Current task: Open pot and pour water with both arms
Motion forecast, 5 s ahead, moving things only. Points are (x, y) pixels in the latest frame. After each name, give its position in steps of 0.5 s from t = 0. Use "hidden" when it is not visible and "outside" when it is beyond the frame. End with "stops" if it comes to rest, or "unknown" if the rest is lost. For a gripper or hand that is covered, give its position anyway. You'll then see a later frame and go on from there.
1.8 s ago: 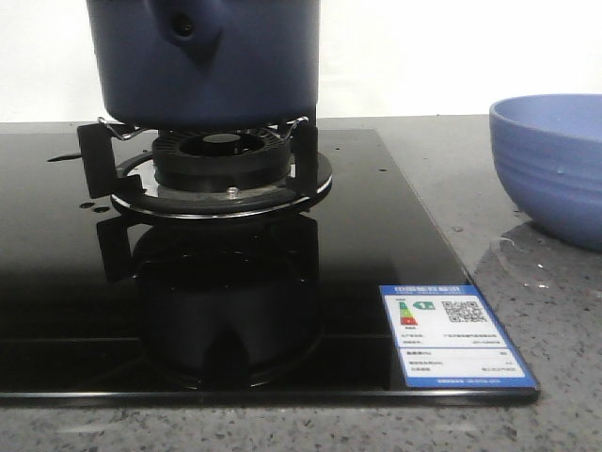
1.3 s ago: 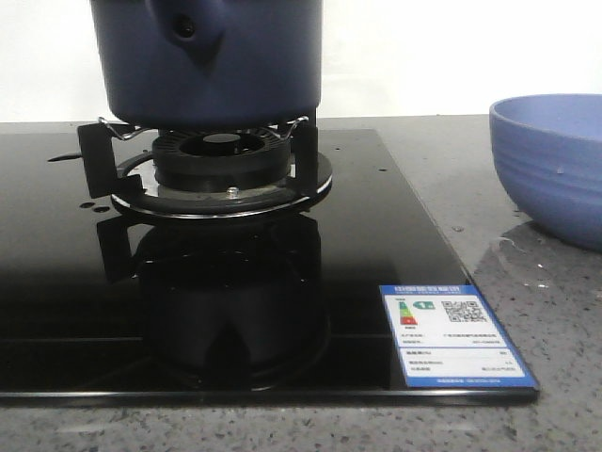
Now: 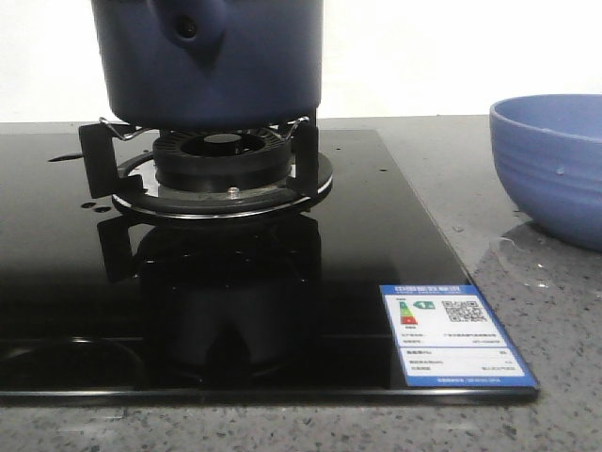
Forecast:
light blue bowl: (553, 167) (552, 150) (551, 133) (546, 84) hidden hidden hidden hidden hidden hidden hidden

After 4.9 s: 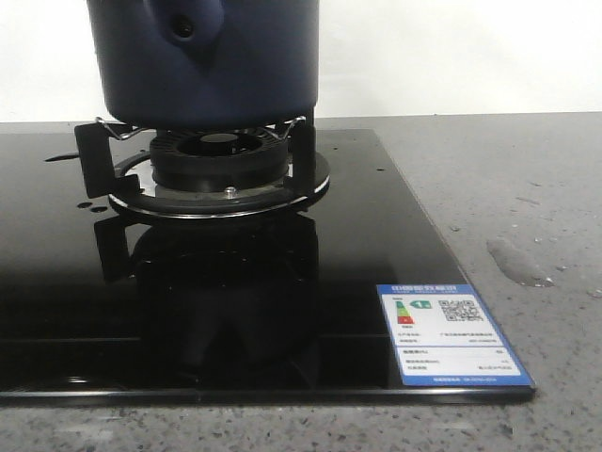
light blue bowl: hidden hidden hidden (588, 127) (586, 143) (584, 153) stops

